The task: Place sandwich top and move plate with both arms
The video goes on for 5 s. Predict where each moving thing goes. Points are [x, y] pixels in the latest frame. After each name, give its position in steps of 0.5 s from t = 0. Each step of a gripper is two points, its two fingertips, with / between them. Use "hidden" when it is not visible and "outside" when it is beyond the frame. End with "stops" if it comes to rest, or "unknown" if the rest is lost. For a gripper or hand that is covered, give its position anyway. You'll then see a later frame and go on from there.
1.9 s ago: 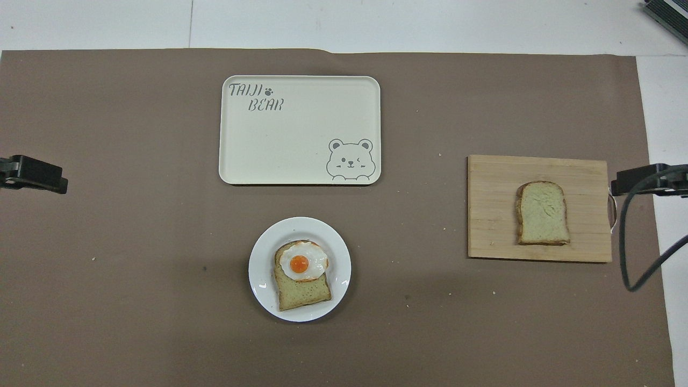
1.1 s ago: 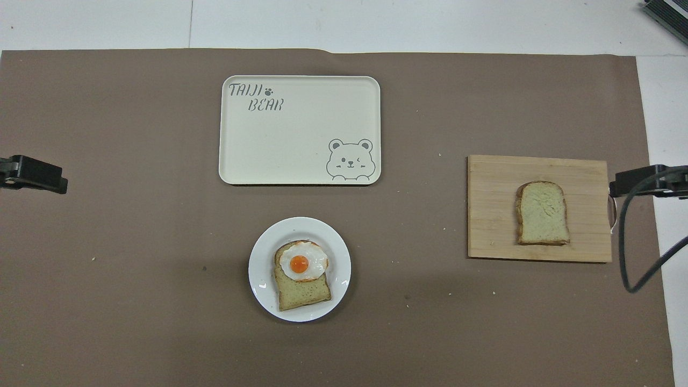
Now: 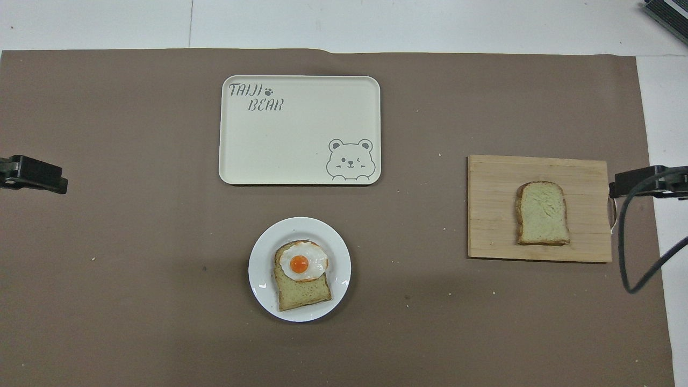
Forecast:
robot's right gripper: [679, 192]/[615, 190] [680, 192]/[616, 190] [676, 193]/[613, 191] [663, 182]/[607, 182] [621, 167]/[574, 164] [590, 163]/[551, 160] [583, 178]/[547, 179] [567, 187]/[534, 187] [563, 193]/[532, 193] [552, 193]/[540, 194] [548, 193]/[542, 193]

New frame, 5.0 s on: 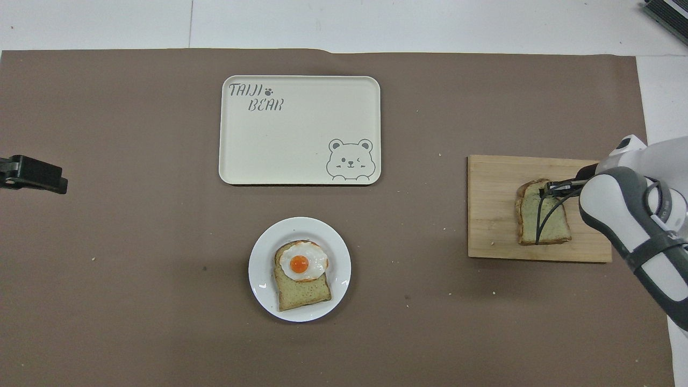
plain bread slice: [542, 212] [543, 208] [530, 207] [470, 216] [398, 227] [338, 239] [312, 257] [299, 267] [298, 264] [296, 260] [292, 258]
robot's left gripper: [60, 187]/outside [60, 187]/outside [60, 187]/outside [60, 187]/outside [60, 187]/outside [60, 187]/outside [60, 187]/outside [60, 187]/outside [60, 187]/outside [67, 188]/[5, 188] [99, 198]/[46, 200]
robot's right gripper: [547, 193]/[542, 193] [548, 188]/[542, 189] [533, 186]/[528, 186] [479, 193]/[474, 193] [409, 203]/[404, 203] [336, 218]/[329, 217] [308, 237]/[302, 237] [311, 244]/[305, 244] [313, 241]/[307, 241] [313, 237]/[302, 238] [344, 215]/[308, 223]

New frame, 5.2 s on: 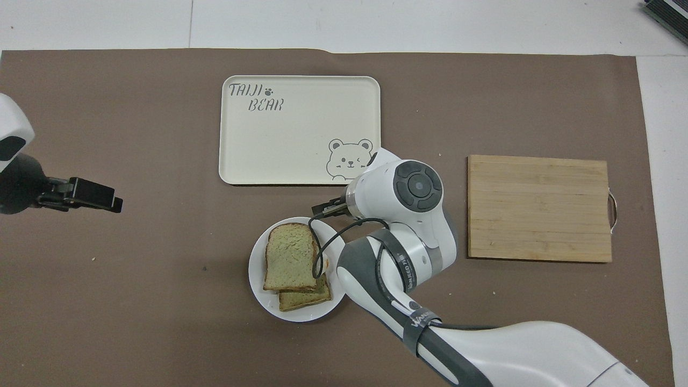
plain bread slice: [291, 257] [291, 257] [291, 257] [291, 257] [291, 257] [291, 257] [293, 258] [295, 259] [292, 248] [289, 235] [280, 216]
round white plate: [300, 269] [300, 269] [300, 269] [300, 269] [300, 269] [300, 269] [301, 269] [302, 270] [297, 261] [292, 249] [285, 230]
bread slice with fried egg: [302, 275] [302, 275] [302, 275] [302, 275] [302, 275] [302, 275] [303, 275] [303, 276] [297, 266] [293, 255] [286, 237]
robot's left gripper: [116, 205]/[66, 206] [159, 225]/[120, 223] [208, 240]/[176, 237] [243, 256]/[220, 252] [260, 263]/[243, 259] [266, 270]/[250, 266] [272, 272]/[261, 270] [272, 269]/[268, 268] [265, 255]/[262, 255] [259, 243]/[257, 243] [251, 229]/[249, 230]
robot's right gripper: [359, 200]/[323, 210] [407, 170]/[371, 183] [453, 162]/[410, 175] [492, 149]/[442, 161] [538, 135]/[480, 145] [588, 139]/[525, 145] [665, 164]/[598, 160] outside/[655, 168] outside/[668, 192] outside/[625, 199] [687, 194]/[624, 193]

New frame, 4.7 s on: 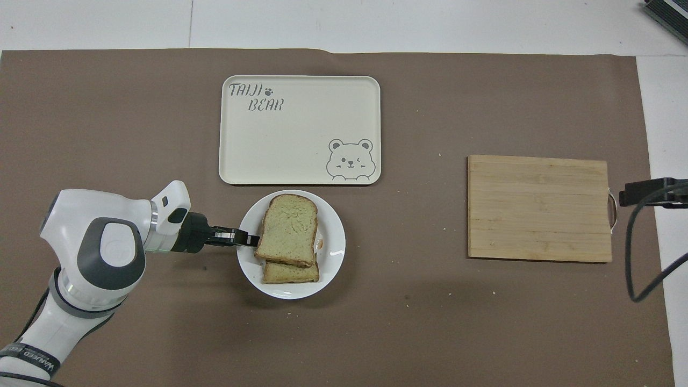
plain bread slice: [288, 230] [275, 207] [269, 163] [269, 135] [281, 123] [294, 119] stops
round white plate: [290, 244] [282, 222] [278, 178] [277, 149] [288, 136] [300, 132] stops
bread slice with fried egg: [291, 250] [283, 228] [279, 185] [278, 156] [289, 142] [302, 138] stops
robot's left gripper: [258, 239]/[255, 239] [246, 220]/[244, 221] [239, 176]/[237, 176] [241, 152]/[239, 153] [250, 132]/[248, 133] [267, 136]/[264, 137] [257, 124]/[240, 131] [213, 114]/[186, 124] [156, 128]/[118, 131] [93, 146]/[42, 144] [86, 151]/[33, 151]
robot's right gripper: outside/[626, 198] [680, 199]/[618, 201] [674, 198]/[612, 204] [668, 201]/[607, 207] [674, 201]/[612, 207] [676, 200]/[612, 201] stops

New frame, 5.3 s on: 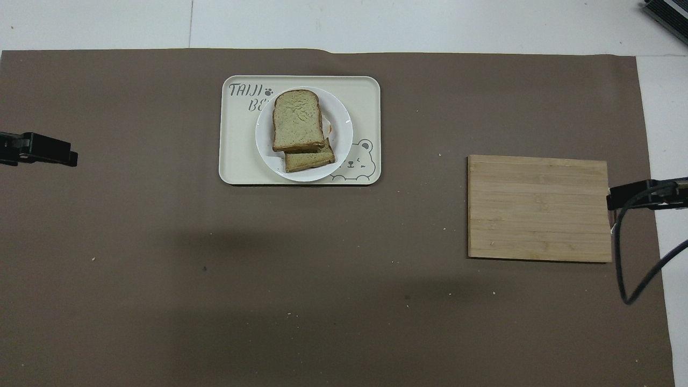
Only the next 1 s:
robot's left gripper: [71, 160]/[16, 160] [49, 177]/outside [38, 184]/outside

